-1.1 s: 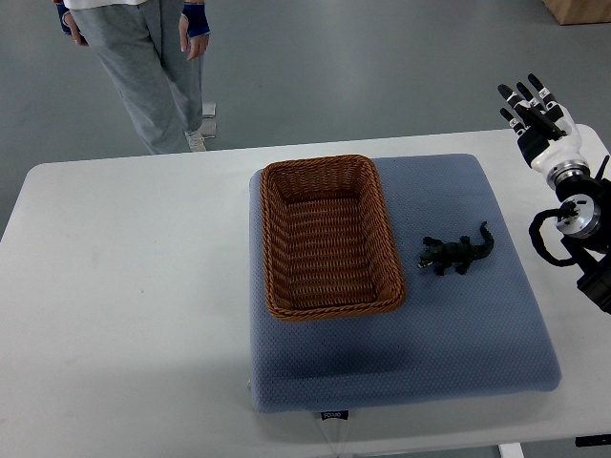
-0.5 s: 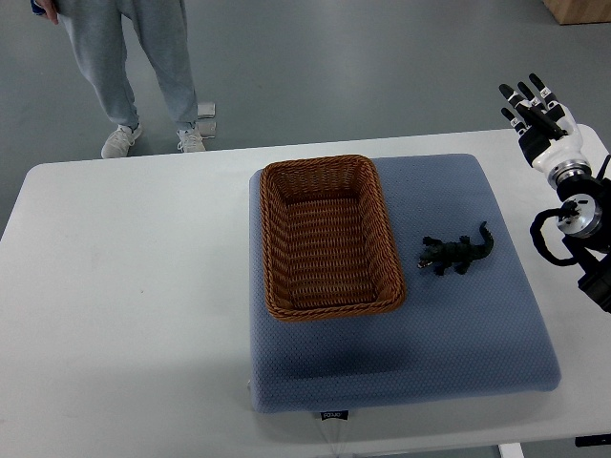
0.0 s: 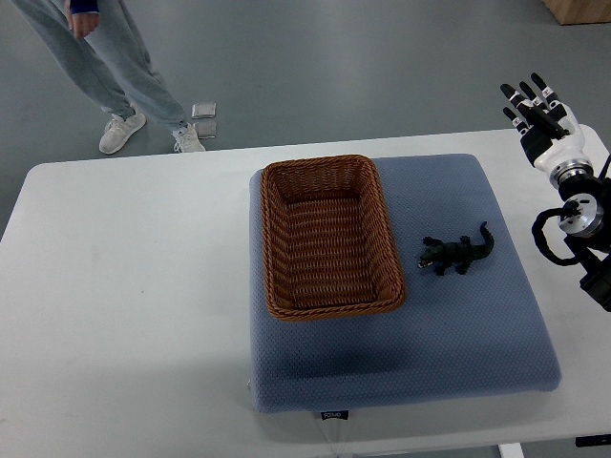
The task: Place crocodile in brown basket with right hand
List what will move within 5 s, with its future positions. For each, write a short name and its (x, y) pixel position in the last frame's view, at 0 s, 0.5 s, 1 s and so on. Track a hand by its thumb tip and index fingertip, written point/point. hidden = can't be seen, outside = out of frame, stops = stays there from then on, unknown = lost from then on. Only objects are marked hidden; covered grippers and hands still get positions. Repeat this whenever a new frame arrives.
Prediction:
dark green toy crocodile: (457, 252) (457, 252) (457, 252) (457, 252) (457, 252) (457, 252) (454, 251) (453, 248) (469, 223) (443, 171) (348, 191)
white and black robot hand: (520, 107)/(534, 74) (514, 131)/(508, 89) (502, 164)/(471, 110) (494, 197)/(447, 138) (489, 230)/(443, 178) (485, 263)/(438, 218) (478, 267)/(440, 234) (479, 258)/(449, 236) (497, 234)/(468, 211) (473, 182)/(443, 158) (379, 201)/(346, 175)

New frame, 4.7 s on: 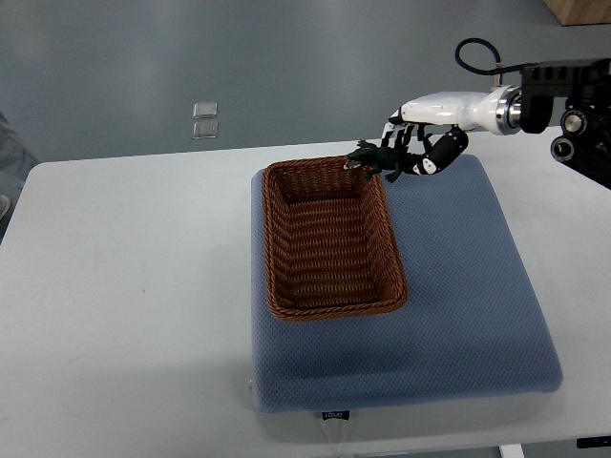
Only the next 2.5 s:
dark green toy crocodile: (385, 158) (323, 214) (329, 211) (332, 232) stops
white and black robot hand: (415, 170)/(383, 144) (353, 223)/(320, 197) (359, 221)/(325, 193) (364, 212)/(321, 180) (372, 133)/(362, 79) (451, 118)/(460, 71)

